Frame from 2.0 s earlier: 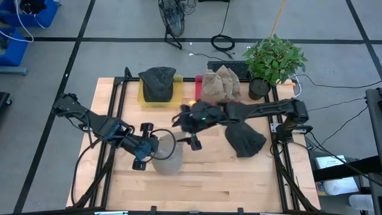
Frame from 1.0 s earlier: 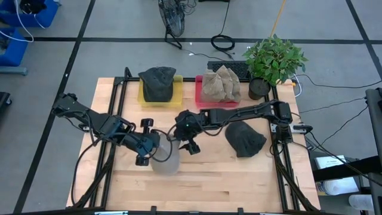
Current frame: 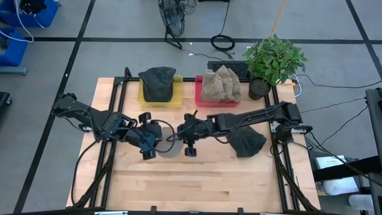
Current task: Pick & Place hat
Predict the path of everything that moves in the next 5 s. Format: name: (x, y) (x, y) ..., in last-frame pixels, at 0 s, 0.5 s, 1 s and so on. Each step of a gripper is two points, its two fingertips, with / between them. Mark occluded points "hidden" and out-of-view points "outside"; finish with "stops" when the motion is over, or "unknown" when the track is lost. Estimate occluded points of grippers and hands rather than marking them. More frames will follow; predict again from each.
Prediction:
beige cap: (169, 142) (170, 127) (175, 97) (197, 79) (208, 80) (209, 83) (209, 85) stops
robot's left gripper: (161, 133)/(162, 140) (153, 120)/(155, 129) (141, 113)/(142, 114) (139, 111)/(139, 112) (144, 107)/(144, 107) (147, 103)/(147, 103) (147, 103)/(147, 103) (147, 103)/(147, 103) (147, 101)/(147, 102) (149, 97)/(150, 98) (161, 100)/(161, 100)
robot's right gripper: (177, 138)/(177, 138) (179, 132)/(179, 132) (184, 98)/(184, 98) (202, 80)/(202, 80) (212, 85)/(212, 85) (211, 90)/(211, 90) (209, 95)/(210, 95) (208, 94)/(215, 90) (221, 92)/(229, 88) (229, 119)/(231, 119) (229, 142)/(229, 142)

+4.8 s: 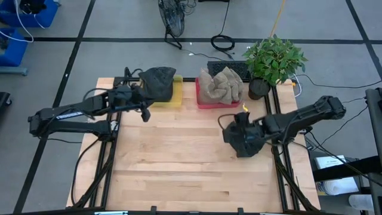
dark grey cap: (245, 139) (245, 139) (245, 139) (245, 139) (245, 140) (244, 137) (243, 130) (231, 127) (215, 126) (194, 133) (187, 139)
robot's left gripper: (157, 98)/(157, 99) (163, 99)/(163, 100) (163, 98)/(163, 99) (163, 99)/(163, 100) (165, 103)/(165, 103) (165, 104)/(166, 105) (165, 103)/(166, 104) (165, 103)/(166, 104) (165, 103)/(166, 104) (166, 106)/(166, 107) (165, 112)/(166, 113)
robot's right gripper: (227, 132)/(227, 132) (243, 155)/(243, 155) (250, 162)/(250, 162) (254, 163)/(261, 162) (243, 161)/(252, 161) (241, 155)/(248, 155) (239, 145)/(245, 145) (239, 134)/(240, 134) (219, 127)/(219, 126) (193, 126)/(193, 126) (206, 136)/(206, 136)

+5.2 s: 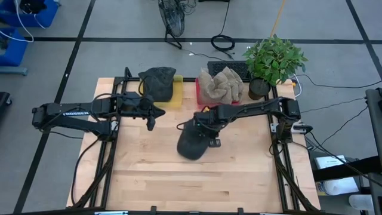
dark grey cap: (193, 140) (189, 140) (187, 132) (187, 132) (184, 130) (172, 106) (160, 82) (162, 85) stops
robot's left gripper: (166, 112)/(166, 113) (173, 120)/(174, 122) (178, 111)/(181, 122) (181, 119)/(182, 130) (183, 122)/(183, 123) (173, 100)/(173, 100) (159, 74)/(159, 74) (160, 80)/(160, 80) (154, 78)/(157, 79) (151, 68)/(159, 72) (150, 81)/(152, 83)
robot's right gripper: (209, 135)/(209, 134) (203, 133)/(203, 133) (198, 125)/(198, 125) (196, 124)/(196, 124) (195, 124)/(195, 123) (195, 128)/(196, 119) (195, 124)/(198, 117) (196, 114)/(200, 107) (193, 110)/(197, 103) stops

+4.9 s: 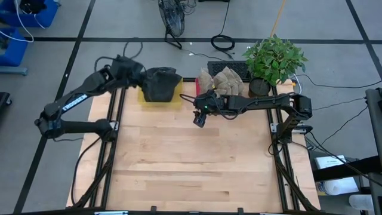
robot's left gripper: (147, 75)/(152, 78) (158, 111)/(158, 111) (160, 117)/(160, 117) (150, 129)/(150, 129) (149, 131)/(149, 131) (149, 129)/(149, 129) stops
robot's right gripper: (193, 111)/(197, 104) (194, 112)/(197, 105) (195, 113)/(198, 106) (193, 112)/(196, 105) (192, 112)/(196, 105) (192, 113)/(196, 107) (200, 125)/(200, 124) (222, 132)/(222, 132) (235, 133)/(235, 133) (242, 127)/(242, 127) (238, 129)/(238, 129)

